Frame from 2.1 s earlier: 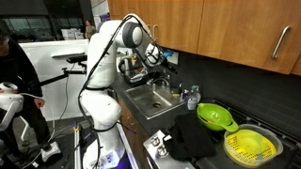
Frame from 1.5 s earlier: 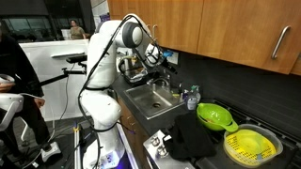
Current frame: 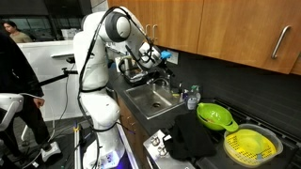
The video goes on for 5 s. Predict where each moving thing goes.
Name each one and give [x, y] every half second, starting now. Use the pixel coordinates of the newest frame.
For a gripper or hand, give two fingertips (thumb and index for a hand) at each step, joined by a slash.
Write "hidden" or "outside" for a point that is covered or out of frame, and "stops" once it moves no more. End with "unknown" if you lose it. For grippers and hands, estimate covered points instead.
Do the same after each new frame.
human hand on the right: [39, 108]/[42, 106] [38, 109]/[41, 107] [35, 108]/[38, 106] [24, 108]/[26, 106] outside outside outside outside outside outside outside
gripper: [170, 72]/[174, 76] [170, 78]/[174, 81] [168, 80]/[173, 83] [168, 81]/[176, 80] [161, 87]/[170, 85] [161, 91]/[171, 88] [164, 84]/[174, 82] [164, 83]/[174, 81] [170, 78]/[180, 77] [171, 79]/[181, 79] [170, 82]/[181, 81]

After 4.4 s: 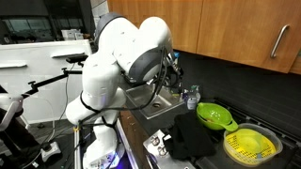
gripper: [170, 79]/[181, 78] [171, 81]/[181, 80] [167, 84]/[177, 83] [169, 84]/[179, 83] [174, 86]/[184, 86] [172, 87]/[182, 87] [171, 85]/[181, 85] [172, 86]/[182, 86] [173, 87]/[183, 87] stops

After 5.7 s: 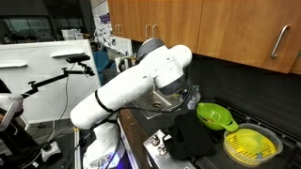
human hand on the left: outside outside outside outside [3, 88]/[7, 91] [5, 85]/[10, 87] [7, 82]/[13, 83] stops
gripper: [179, 88]/[181, 88] [180, 88]/[181, 88] [179, 88]/[181, 88] [178, 88]/[179, 88] [175, 87]/[176, 87] [172, 85]/[173, 85] [171, 84]/[172, 85] [171, 84]/[172, 84] [170, 84]/[172, 84] [165, 85]/[168, 85] [165, 85]/[168, 85]

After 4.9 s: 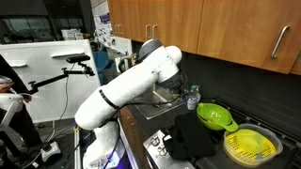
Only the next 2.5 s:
yellow sponge: [176, 95] [176, 95] [176, 95] [175, 93] [174, 91] [173, 88]
human hand on the right: [27, 102]/[30, 101] [29, 104]/[32, 102] [31, 104]/[34, 103] [32, 105]/[35, 104] stops

